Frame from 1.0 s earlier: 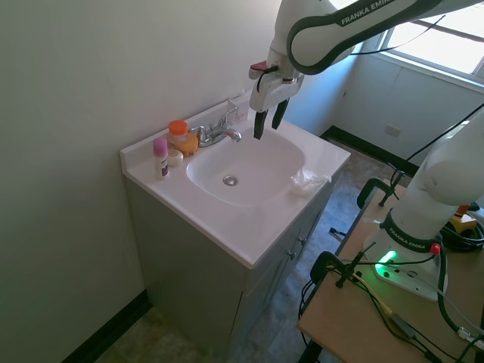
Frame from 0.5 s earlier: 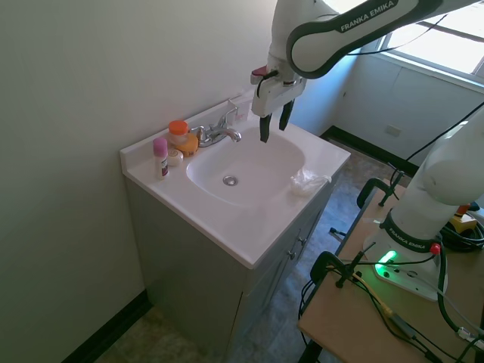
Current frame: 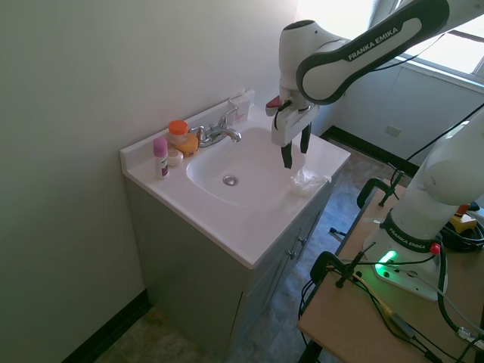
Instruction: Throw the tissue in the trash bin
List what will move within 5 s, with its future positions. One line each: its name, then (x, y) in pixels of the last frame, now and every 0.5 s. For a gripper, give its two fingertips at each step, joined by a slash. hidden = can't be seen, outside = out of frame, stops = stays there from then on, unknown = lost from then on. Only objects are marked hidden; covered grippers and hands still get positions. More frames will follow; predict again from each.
crumpled white tissue: (308, 182) (308, 183) (309, 184) (308, 183) (306, 181) (305, 177) (308, 137) (323, 101) (321, 100) (309, 116) (305, 124)
gripper: (305, 151)/(291, 165) (307, 165)/(294, 181) (304, 175)/(291, 191) (301, 173)/(288, 186) (296, 175)/(290, 181) (293, 176)/(293, 176) (291, 133)/(291, 133) (320, 80)/(320, 80) (324, 89)/(324, 89) (305, 109)/(305, 109) (303, 116)/(302, 116)

